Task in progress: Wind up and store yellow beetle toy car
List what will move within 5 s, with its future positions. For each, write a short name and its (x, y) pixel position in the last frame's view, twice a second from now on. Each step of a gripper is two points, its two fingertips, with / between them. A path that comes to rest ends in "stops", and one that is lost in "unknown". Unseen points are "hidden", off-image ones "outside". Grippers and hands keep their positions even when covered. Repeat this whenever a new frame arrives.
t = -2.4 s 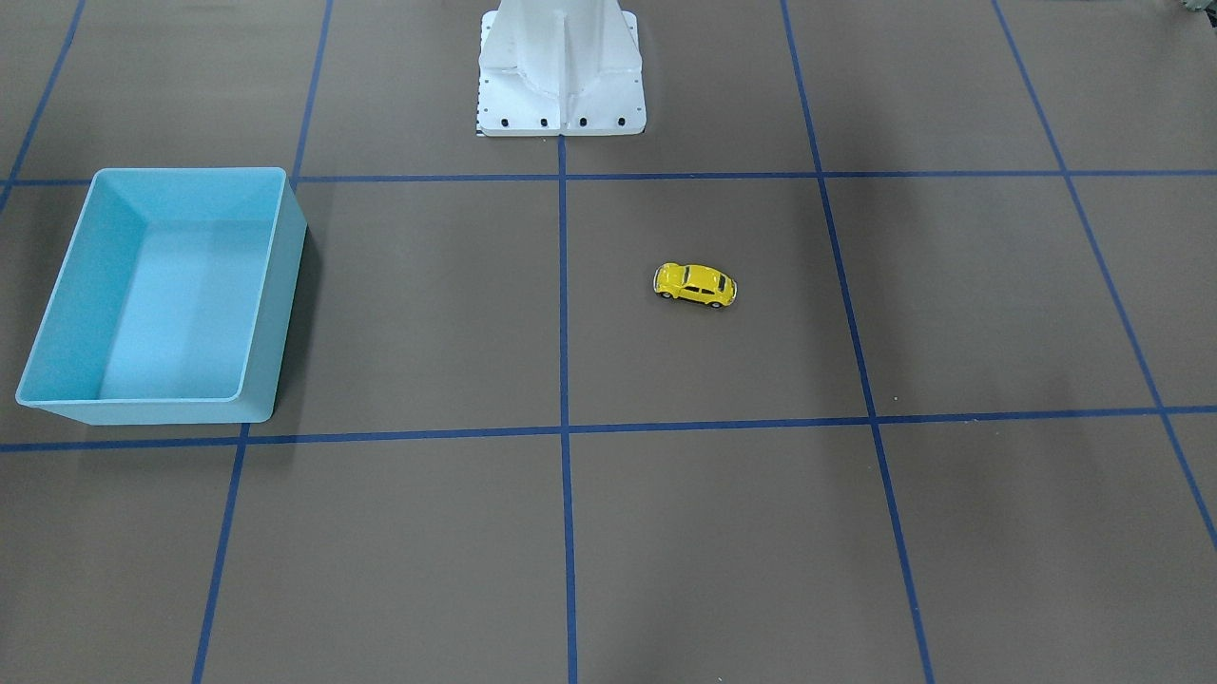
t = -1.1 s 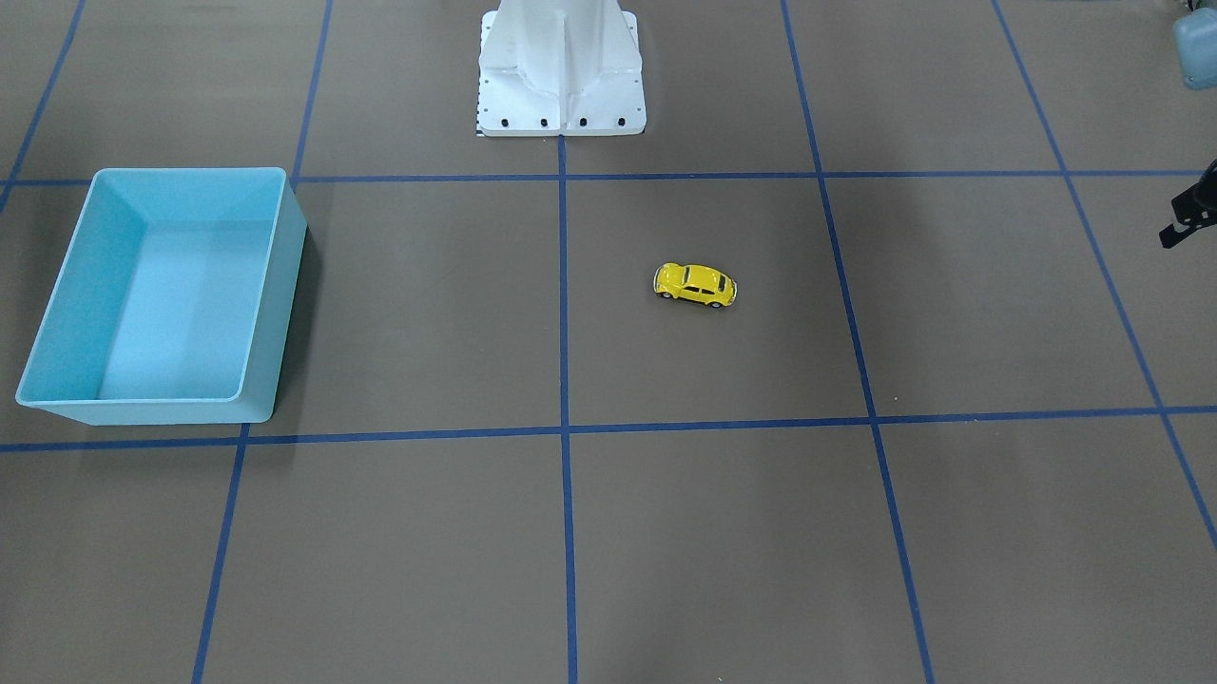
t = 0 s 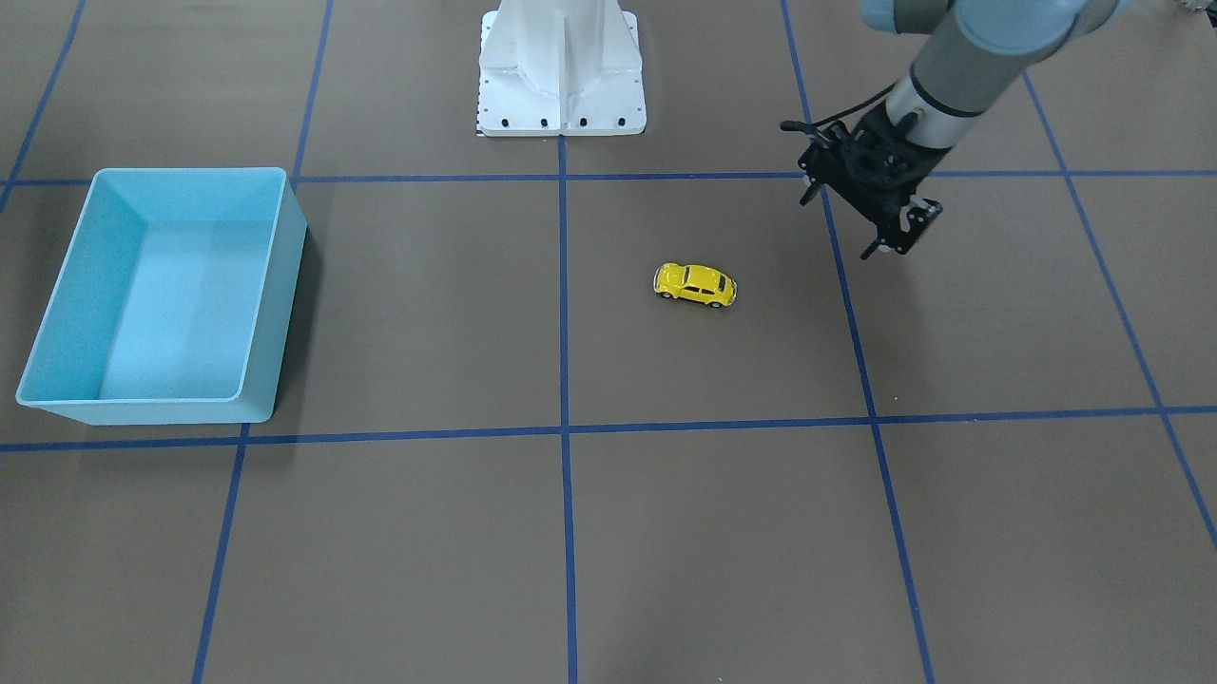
yellow beetle toy car: (696, 285) (696, 285) (696, 285) (696, 285) (696, 285) (696, 285) (696, 286) (696, 288) (710, 289) (732, 287) (757, 281)
robot's left gripper: (863, 256)/(808, 206) (757, 240)/(724, 186) (722, 267)/(725, 214) (690, 281)/(704, 230) (678, 292)/(690, 240) (677, 310)/(688, 258) (669, 308)/(681, 257) (670, 306)/(679, 268) (680, 308)/(684, 279) (716, 308)/(714, 279) (748, 310)/(743, 280)

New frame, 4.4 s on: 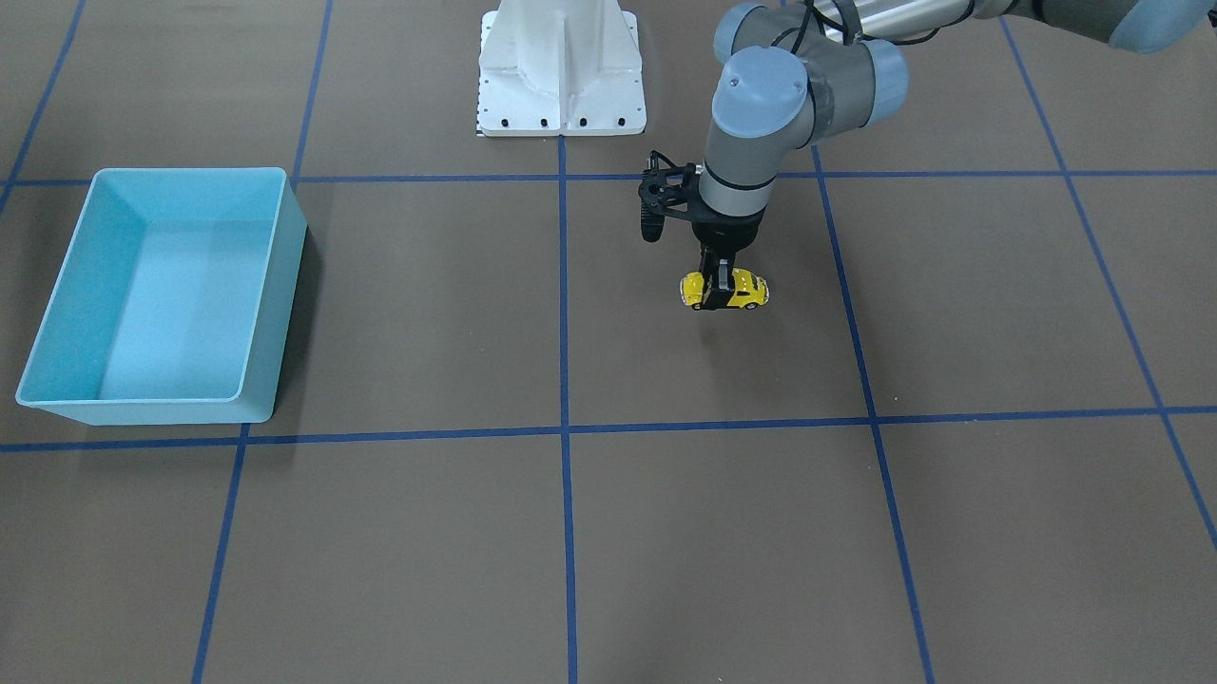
yellow beetle toy car: (724, 289) (750, 282) (775, 276) (795, 273) (802, 277) (807, 281) (809, 285) (812, 289) (817, 289) (824, 287) (831, 285)
robot's left gripper: (704, 308)/(703, 279) (741, 312)/(737, 281) (758, 300)/(753, 269) (780, 289)/(776, 258) (785, 293)/(784, 264) (789, 295)/(788, 266) (792, 303)/(790, 274) (793, 305)/(792, 276) (799, 304)/(797, 276) (803, 304)/(802, 276) (812, 301)/(810, 273)

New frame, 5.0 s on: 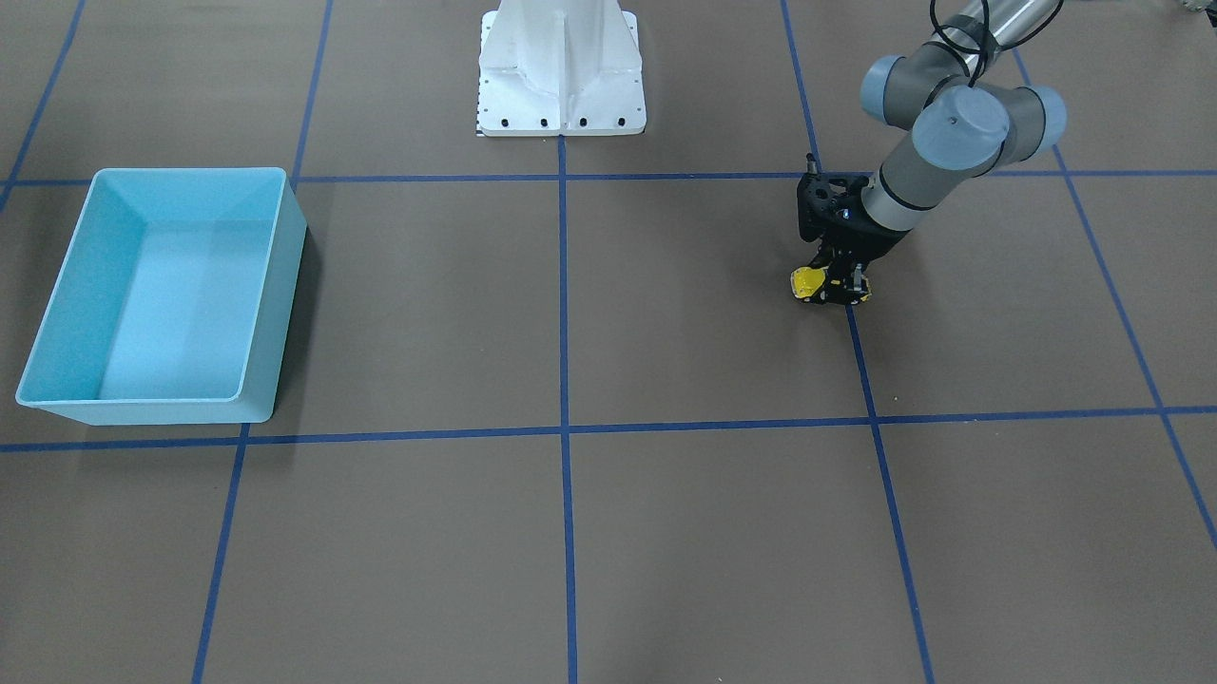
yellow beetle toy car: (831, 285) (840, 288) (849, 291) (858, 295) (870, 296) (878, 293) (886, 290) (893, 287) (898, 287) (903, 287) (834, 289)
robot's left gripper: (812, 301)/(810, 273) (824, 305)/(822, 277) (834, 310)/(831, 281) (842, 314)/(839, 284) (852, 313)/(849, 284) (861, 309)/(858, 280) (868, 306)/(864, 276) (874, 305)/(871, 276) (877, 306)/(873, 278) (885, 306)/(881, 277) (892, 312)/(886, 267)

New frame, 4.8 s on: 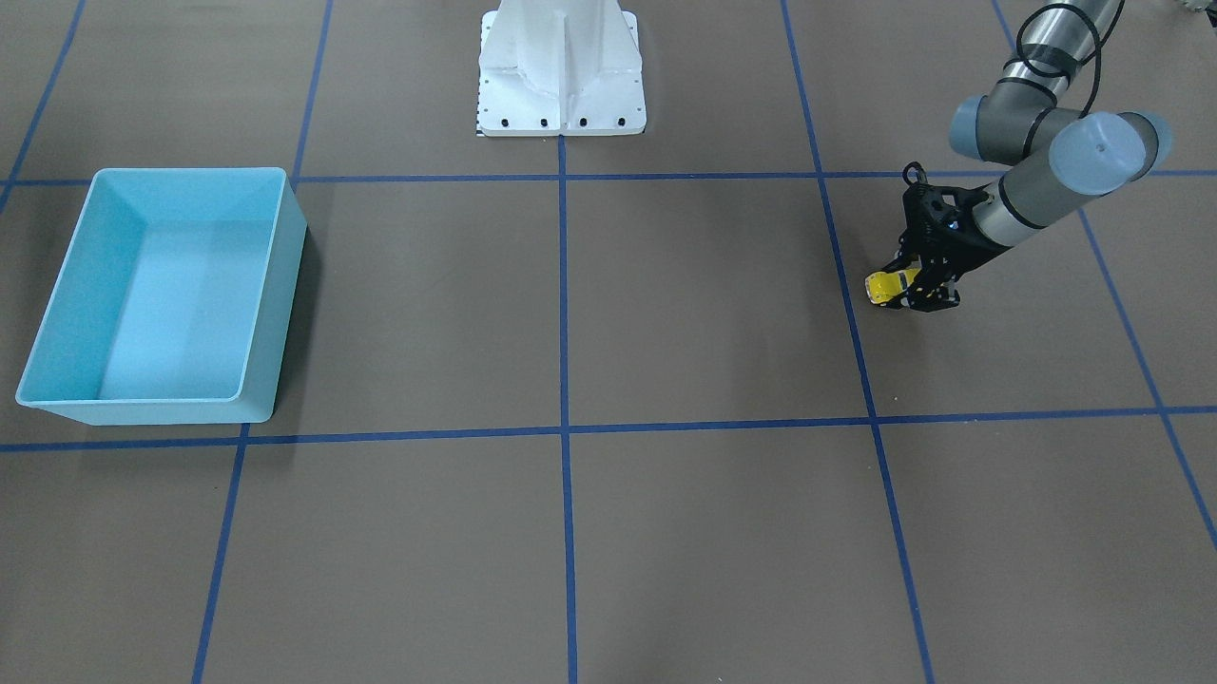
yellow beetle toy car: (905, 287) (758, 290) (611, 294) (519, 296) (439, 298) (411, 298) stops
robot's left gripper: (887, 305)/(883, 275) (903, 318)/(895, 265) (986, 335)/(962, 278) (1141, 324)/(1087, 273) outside/(1196, 254) outside outside stops
robot's right gripper: outside outside outside outside outside (90, 300)/outside (304, 211)/(247, 271) (365, 195)/(334, 252) (382, 221)/(365, 275) (396, 248)/(382, 302) (414, 264)/(402, 318)

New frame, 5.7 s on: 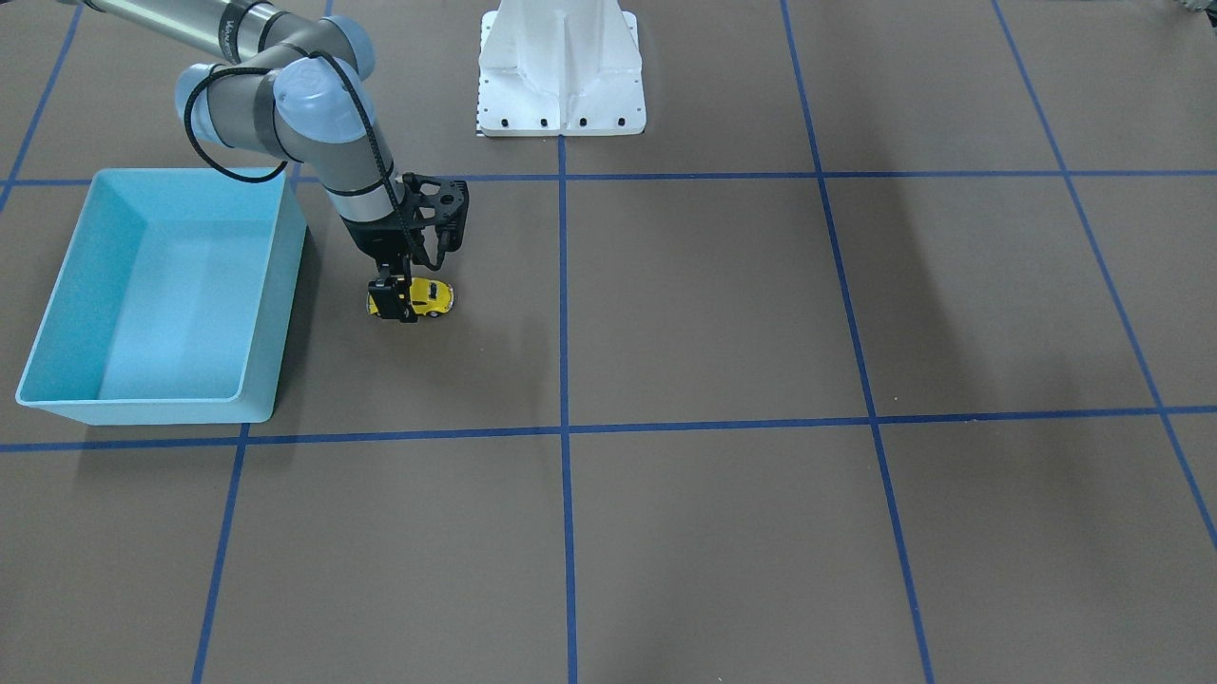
yellow beetle toy car: (411, 298) (412, 294) (414, 290) (364, 257) (302, 217) (244, 185) (211, 206) (178, 228) (180, 253) (198, 280) (208, 297)
robot's right gripper: (421, 266)/(410, 318) (421, 263)/(410, 314) (424, 266)/(415, 307) (431, 267)/(424, 293) (380, 218)/(368, 247) (256, 166)/(245, 197) (194, 181)/(188, 210) (183, 224)/(177, 253) (184, 250)/(178, 278) (210, 264)/(204, 292) (218, 263)/(211, 299)

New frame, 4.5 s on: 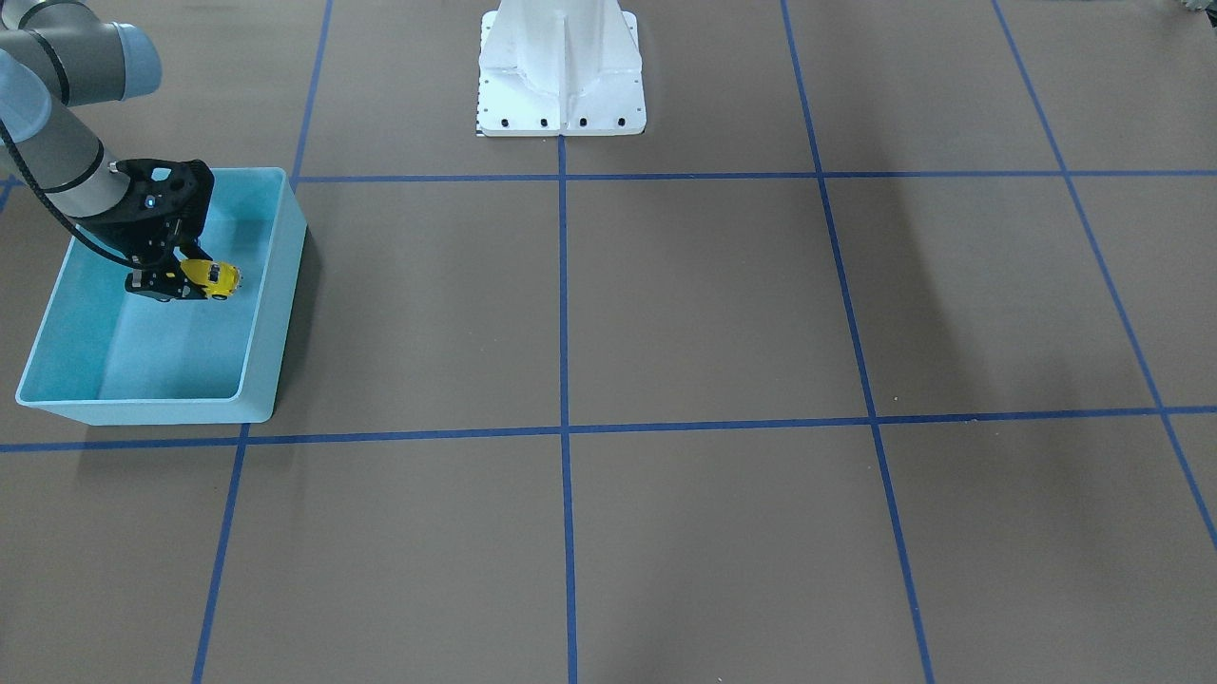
yellow beetle toy car: (198, 279) (208, 296) stops
robot's right gripper: (210, 263)/(204, 292) (218, 263)/(211, 299) (221, 242)/(208, 299) (152, 214)/(103, 276) outside outside outside stops

